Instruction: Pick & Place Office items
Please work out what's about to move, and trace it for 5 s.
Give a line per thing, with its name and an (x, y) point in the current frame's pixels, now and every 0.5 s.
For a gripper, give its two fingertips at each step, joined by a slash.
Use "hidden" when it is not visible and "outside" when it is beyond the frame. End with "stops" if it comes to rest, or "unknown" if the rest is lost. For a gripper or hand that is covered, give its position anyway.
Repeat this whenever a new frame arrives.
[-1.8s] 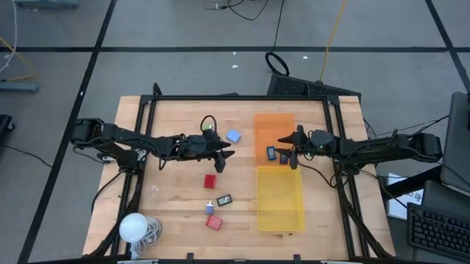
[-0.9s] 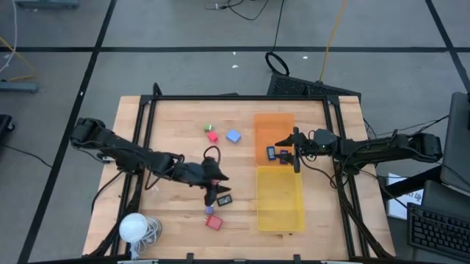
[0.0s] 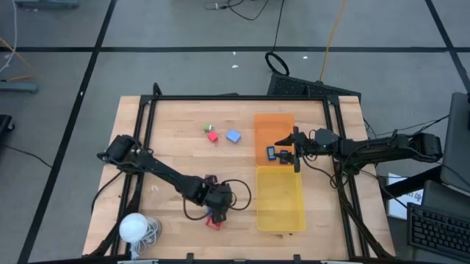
black rectangular eraser: hidden hidden hidden hidden (237, 191) (235, 183) (215, 141) (214, 132) (224, 134) (242, 134) (245, 141)
robot's left gripper: (223, 196)/(225, 206) (215, 190)/(217, 198) (219, 190)/(221, 198) (213, 186)/(214, 193) (227, 186)/(228, 193) (233, 185)/(233, 192) (212, 139)/(214, 145) (213, 133)/(214, 139) (220, 133)/(221, 139) (240, 134)/(241, 141) (243, 142)/(243, 149)
robot's right gripper: (274, 153)/(274, 144) (274, 153)/(274, 144) (274, 153)/(274, 144) (274, 153)/(274, 144) (274, 153)/(274, 144) (274, 154)/(274, 144) (274, 153)/(274, 144) (273, 151)/(273, 142) (269, 145)/(270, 135) (258, 144)/(258, 134) (252, 150)/(251, 135)

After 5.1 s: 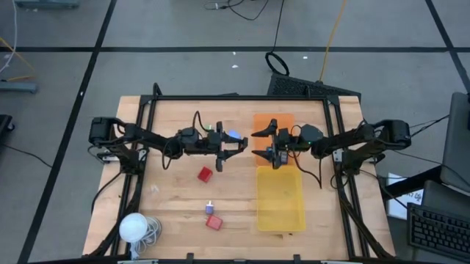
black rectangular eraser: (245, 142) (251, 146) (251, 147) (250, 147) (252, 147) (266, 142) (275, 137) (275, 136) (272, 131) stops
robot's left gripper: (243, 142)/(243, 149) (248, 145)/(248, 152) (248, 146)/(248, 153) (248, 143)/(249, 153) (236, 135)/(237, 148) (220, 126)/(224, 137) (218, 126)/(222, 135) (219, 126)/(222, 135) (219, 126)/(222, 135) (204, 125)/(212, 130) (202, 121)/(209, 128)
robot's right gripper: (252, 150)/(251, 135) (247, 155)/(245, 140) (247, 152)/(246, 142) (246, 151)/(246, 143) (252, 147)/(252, 139) (264, 133)/(266, 128) (272, 134)/(275, 129) (272, 134)/(277, 126) (273, 130)/(281, 121) stops

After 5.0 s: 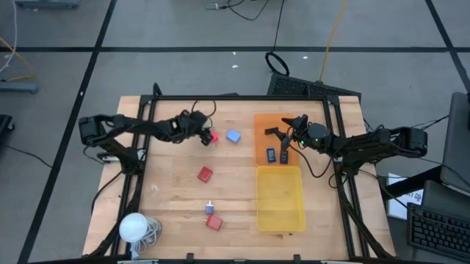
green charger plug: (208, 128) (206, 126) (209, 130) (210, 130) (212, 129) (224, 131) (236, 136) (247, 139) stops
robot's left gripper: (203, 121)/(210, 128) (202, 123)/(207, 131) (209, 128)/(213, 137) (211, 132)/(213, 137) (212, 129)/(214, 133) (230, 128)/(231, 133) (239, 136)/(239, 142) (253, 138)/(253, 143) (254, 138)/(254, 142) (254, 136)/(254, 141) (256, 139)/(257, 144)
robot's right gripper: (272, 128)/(280, 119) (272, 128)/(280, 119) (272, 128)/(280, 119) (272, 129)/(279, 120) (272, 129)/(279, 119) (268, 137)/(272, 125) (259, 155)/(260, 139) (251, 154)/(255, 138) (251, 151)/(257, 136) (248, 149)/(253, 134) (245, 150)/(250, 135)

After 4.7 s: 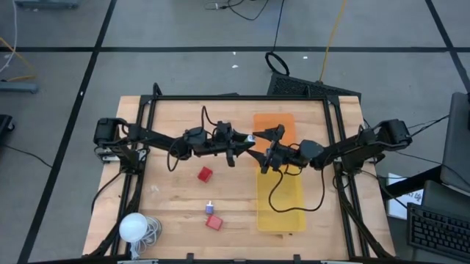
green charger plug: (250, 139) (251, 141) (251, 143) (256, 148) (265, 157) (274, 166) (278, 174) (274, 182) (269, 190) (264, 203) (264, 205)
robot's left gripper: (254, 138)/(255, 142) (256, 139)/(257, 144) (255, 136)/(257, 145) (245, 126)/(247, 136) (219, 124)/(221, 132) (196, 119)/(198, 126) (196, 120)/(198, 126) (198, 127)/(201, 133) (200, 131)/(202, 137) (200, 132)/(202, 138) (203, 147)/(202, 153)
robot's right gripper: (246, 150)/(252, 135) (245, 149)/(250, 136) (245, 148)/(250, 137) (246, 147)/(250, 136) (263, 143)/(267, 131) (280, 169)/(278, 157) (274, 185)/(271, 174) (268, 194)/(266, 183) stops

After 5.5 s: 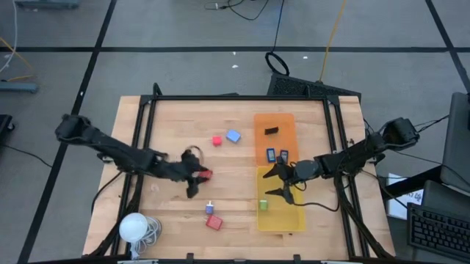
dark red charger block: (205, 174) hidden hidden hidden hidden hidden (240, 169) (245, 172) stops
robot's left gripper: (208, 171)/(210, 179) (199, 171)/(206, 181) (200, 172)/(210, 182) (201, 173)/(209, 181) (206, 173)/(209, 176) (223, 168)/(225, 172) (243, 167)/(243, 172) (246, 171)/(246, 177) stops
robot's right gripper: (265, 192)/(263, 178) (264, 189)/(263, 175) (265, 189)/(263, 176) (265, 189)/(263, 176) (264, 189)/(263, 175) (262, 184)/(260, 170) (257, 170)/(256, 156) (251, 174)/(250, 160) (251, 178)/(249, 163) (246, 176)/(244, 162) (245, 174)/(244, 165)

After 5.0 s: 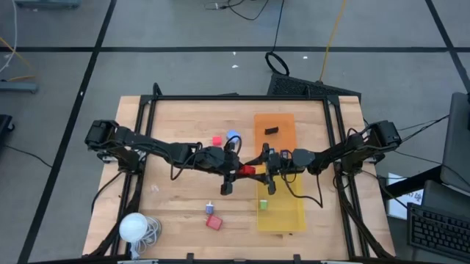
dark red charger block: (248, 169) (247, 169) (247, 172) (253, 176) (264, 180) (275, 185) (280, 187) (281, 187) (280, 186) (280, 190) (279, 201)
robot's left gripper: (249, 170)/(249, 175) (249, 169)/(249, 175) (249, 166)/(249, 179) (237, 161)/(236, 175) (213, 148)/(214, 161) (195, 133)/(200, 144) stops
robot's right gripper: (245, 174)/(244, 165) (245, 173)/(244, 165) (246, 177)/(245, 171) (247, 176)/(246, 171) (260, 182)/(259, 177) (277, 189)/(276, 184) (279, 192)/(278, 186) (279, 188)/(278, 183) stops

